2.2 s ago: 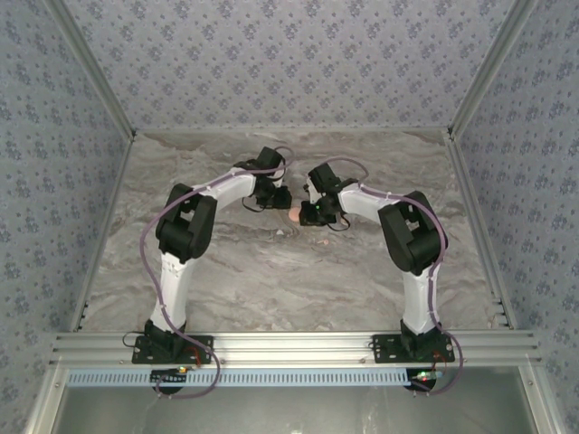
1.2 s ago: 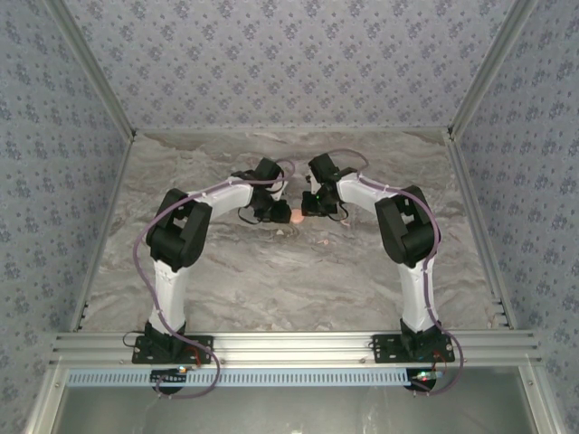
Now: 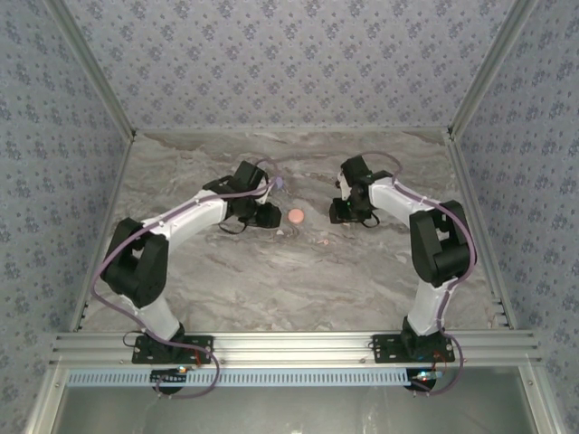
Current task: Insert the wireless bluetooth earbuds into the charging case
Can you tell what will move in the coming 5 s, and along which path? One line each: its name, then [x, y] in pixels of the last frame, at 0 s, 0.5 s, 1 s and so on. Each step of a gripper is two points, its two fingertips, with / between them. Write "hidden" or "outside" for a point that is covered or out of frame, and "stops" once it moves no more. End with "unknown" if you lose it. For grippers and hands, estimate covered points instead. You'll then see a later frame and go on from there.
robot's left gripper: [268, 221]/[277, 222] [262, 224]/[272, 225] [262, 222]/[272, 222] [274, 210]/[286, 210] [287, 211]/[298, 210] [288, 216]/[298, 215] [289, 218]/[299, 217] [283, 205]/[286, 205] [287, 210]/[288, 210] [284, 220]/[286, 220] [270, 218]/[278, 216]
robot's right gripper: [335, 220]/[345, 220] [326, 240]/[336, 239] [317, 238]/[327, 238] [317, 231]/[328, 230] [319, 229]/[330, 228] [319, 228]/[329, 228] [311, 222]/[317, 222] [308, 220]/[312, 221] [306, 219]/[311, 219] [306, 218]/[311, 218] [311, 216]/[320, 216]

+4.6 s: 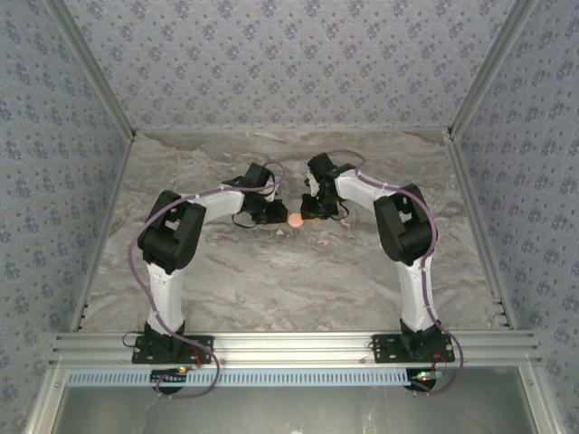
robot's left gripper: [281, 220]/[285, 220] [270, 216]/[278, 214] [276, 218]/[285, 214] [284, 219]/[292, 216] [289, 219]/[296, 216] [295, 221]/[299, 219] [285, 216]/[288, 215] [286, 199]/[287, 200] [292, 208]/[293, 210] stops
robot's right gripper: [306, 218]/[311, 218] [307, 214]/[316, 215] [301, 216]/[308, 217] [301, 217]/[305, 218] [301, 217]/[305, 218] [302, 217]/[306, 218] [315, 214]/[322, 216] [316, 197]/[323, 196] [303, 204]/[307, 199] [299, 208]/[302, 203] [298, 206]/[299, 204]

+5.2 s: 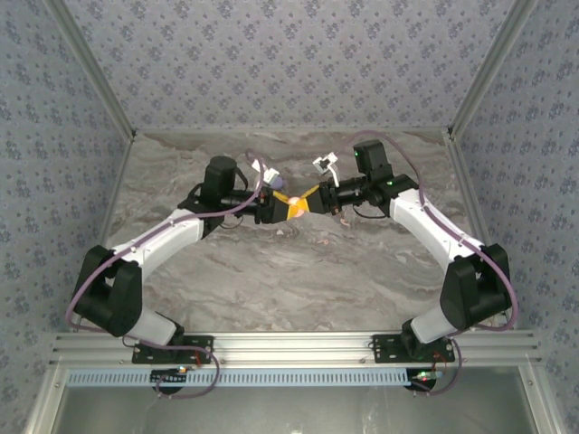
robot's right gripper: [298, 204]/[299, 202] [297, 200]/[298, 199] [297, 199]/[298, 198] [297, 197]/[298, 196] [297, 197]/[298, 196] [299, 198]/[302, 195] [301, 199]/[306, 195] [308, 193]/[317, 187] [343, 207]/[355, 206] [350, 224]/[358, 223] [351, 216]/[355, 216]

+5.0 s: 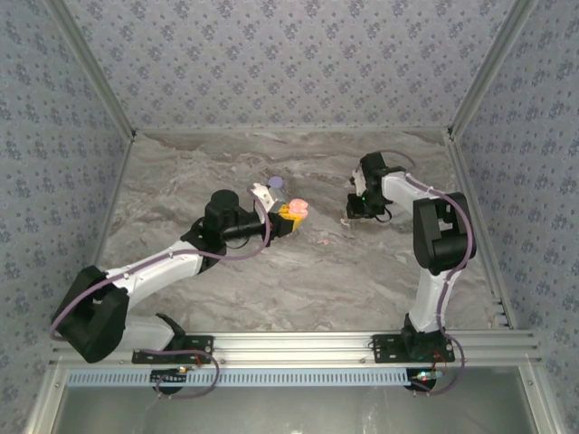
robot's right gripper: [351, 216]/[355, 216] [344, 217]/[347, 216] [344, 220]/[349, 220] [348, 222]/[353, 222] [349, 228]/[352, 228] [345, 226]/[351, 226] [336, 225]/[345, 223] [336, 231]/[344, 228] [338, 230]/[343, 229] [340, 228]/[343, 228] [340, 226]/[343, 227]

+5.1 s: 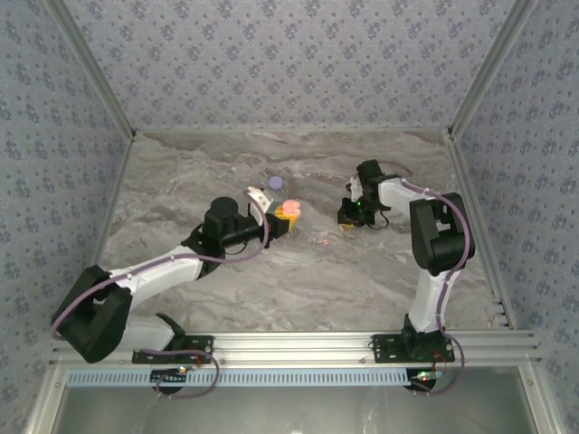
pink round charging case: [291, 209] [290, 207] [290, 203] [291, 199] stops
pink wireless earbud: [343, 229] [340, 223] [328, 210] [314, 198] [299, 196] stops
robot's left gripper: [291, 214]/[293, 217] [290, 213]/[293, 216] [290, 210]/[292, 212] [292, 203]/[295, 205] stops
robot's right gripper: [340, 223]/[343, 224] [336, 214]/[339, 215] [331, 200]/[334, 201] [312, 192]/[314, 192] [298, 190]/[301, 190] stops

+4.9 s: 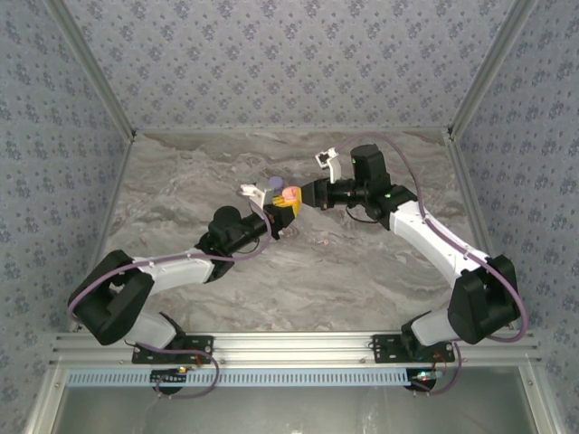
pink round charging case: [291, 196] [291, 196] [287, 199] [281, 201] [279, 204] stops
pink wireless earbud: [295, 195] [295, 196] [292, 199] [287, 202] [284, 204] stops
robot's left gripper: [293, 200]/[296, 202] [294, 201]/[297, 203] [289, 204]/[291, 206] [282, 207]/[285, 209] [280, 209]/[283, 211] stops
robot's right gripper: [296, 194]/[299, 193] [297, 196]/[304, 195] [311, 196]/[323, 193] [321, 227]/[330, 226] [316, 249]/[321, 248] [320, 247]/[325, 246] [322, 238]/[328, 237] stops

